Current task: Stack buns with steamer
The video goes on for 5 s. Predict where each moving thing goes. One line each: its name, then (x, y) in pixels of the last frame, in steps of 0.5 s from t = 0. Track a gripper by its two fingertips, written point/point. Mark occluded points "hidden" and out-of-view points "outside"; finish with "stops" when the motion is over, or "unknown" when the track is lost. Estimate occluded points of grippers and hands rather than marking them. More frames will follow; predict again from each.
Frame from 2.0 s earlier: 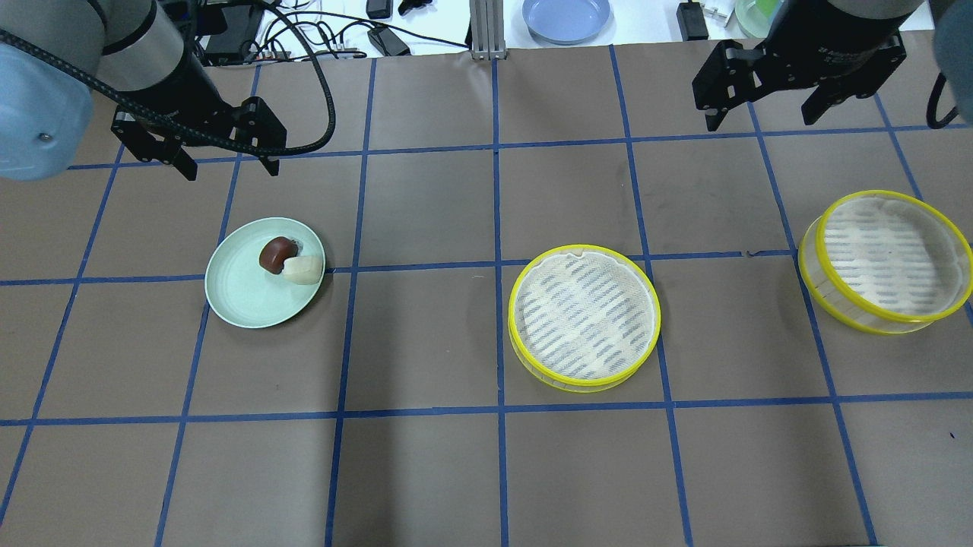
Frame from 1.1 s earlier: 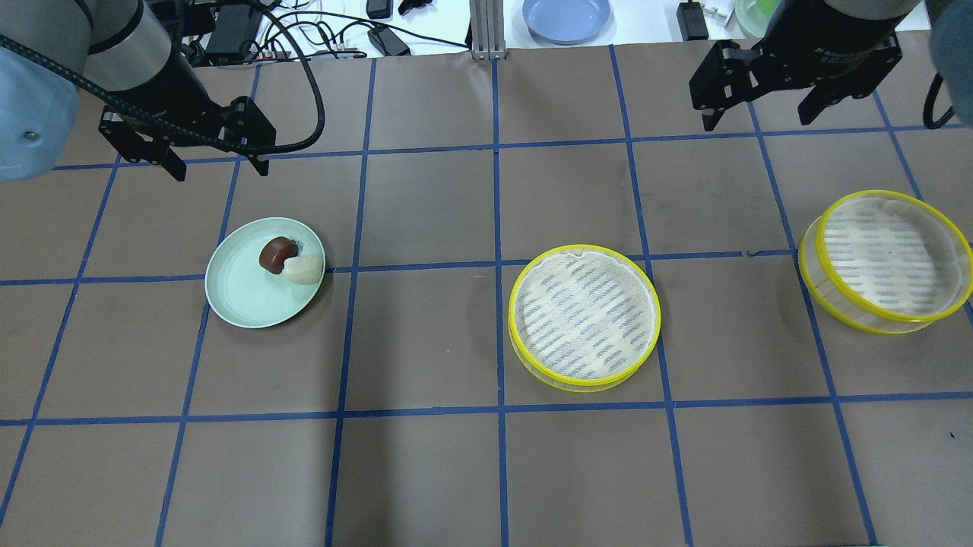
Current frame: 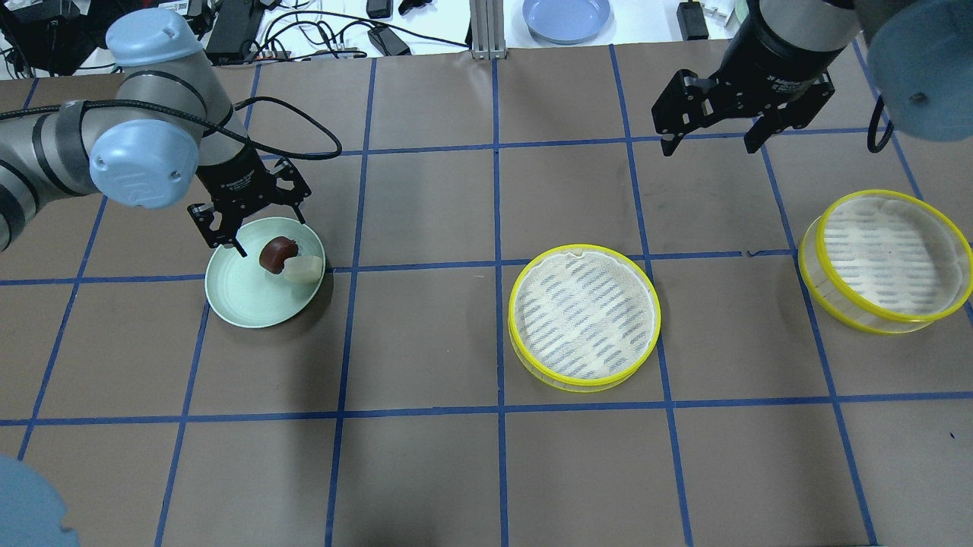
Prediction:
white bun: (303, 269) (303, 269) (303, 269) (311, 273) (296, 234) (324, 208) (434, 223) (517, 259) (551, 301) (540, 307) (537, 308)
yellow-rimmed steamer tray: (886, 261) (886, 261) (886, 261) (886, 261) (886, 261) (888, 247) (846, 225) (781, 218) (734, 232) (715, 239) (676, 249)
robot's left gripper: (246, 252)/(299, 222) (271, 263)/(315, 233) (288, 275)/(317, 255) (311, 272)/(313, 270) (293, 231)/(295, 229) (317, 204)/(319, 202) (439, 216)/(441, 214) (532, 268)/(534, 266) (547, 298)/(550, 296) (507, 304)/(543, 273) (478, 286)/(526, 249)
robot's right gripper: (670, 149)/(746, 147) (772, 160)/(839, 153) (888, 182)/(941, 163) (929, 216)/(970, 194) (925, 228)/(939, 220) (935, 219)/(939, 217) (896, 193)/(900, 191) (836, 196)/(841, 195) (800, 213)/(805, 211) (780, 219)/(786, 218) (752, 231)/(758, 230)

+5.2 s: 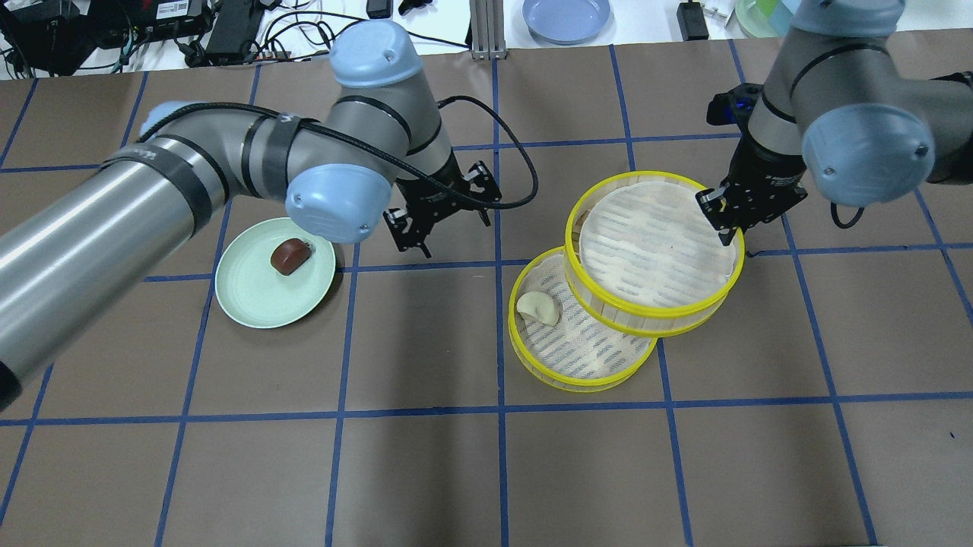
brown bun: (290, 257) (290, 257) (290, 257) (290, 257) (290, 257) (290, 257) (288, 252) (283, 245) (297, 198) (414, 189) (486, 244)
yellow-rimmed steamer tray: (654, 254) (613, 279) (603, 292) (594, 298) stops
robot's left gripper: (431, 253)/(484, 224) (294, 200)/(352, 187) (235, 226)/(293, 218) (241, 258)/(294, 260) (257, 231)/(300, 248) (271, 236)/(310, 254) (277, 246)/(309, 260) (285, 242)/(293, 244) (293, 191)/(302, 191) (410, 184)/(416, 181) (510, 254)/(516, 251)
robot's right gripper: (725, 240)/(731, 240) (681, 267)/(686, 266) (669, 271)/(674, 269) (654, 271)/(659, 269) (650, 271)/(655, 269) (650, 274)/(655, 272) (642, 279)/(661, 272) (631, 229)/(690, 214) (659, 149)/(742, 147) (678, 144)/(770, 147) (682, 172)/(774, 174)

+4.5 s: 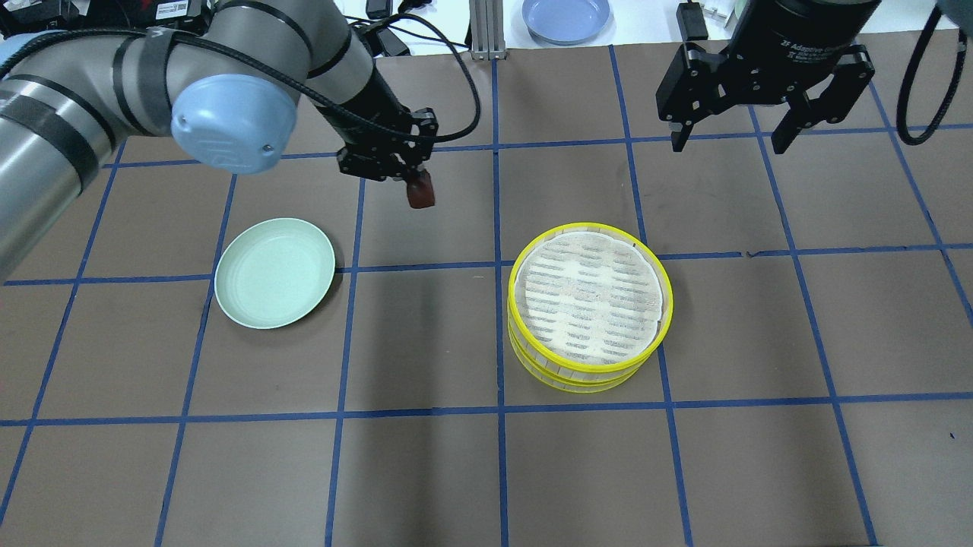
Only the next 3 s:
brown bun: (420, 188) (489, 247) (537, 290) (534, 301) stops
robot's left gripper: (417, 186)/(423, 184) (513, 257)/(518, 254) (532, 288)/(546, 281) (508, 297)/(566, 266) (469, 256)/(531, 231) (365, 178)/(430, 165) (254, 167)/(330, 167)
robot's right gripper: (679, 145)/(770, 148) (682, 174)/(774, 175) (679, 179)/(770, 180) (677, 181)/(767, 183) (675, 172)/(764, 173) (673, 153)/(762, 154) (673, 153)/(761, 154)

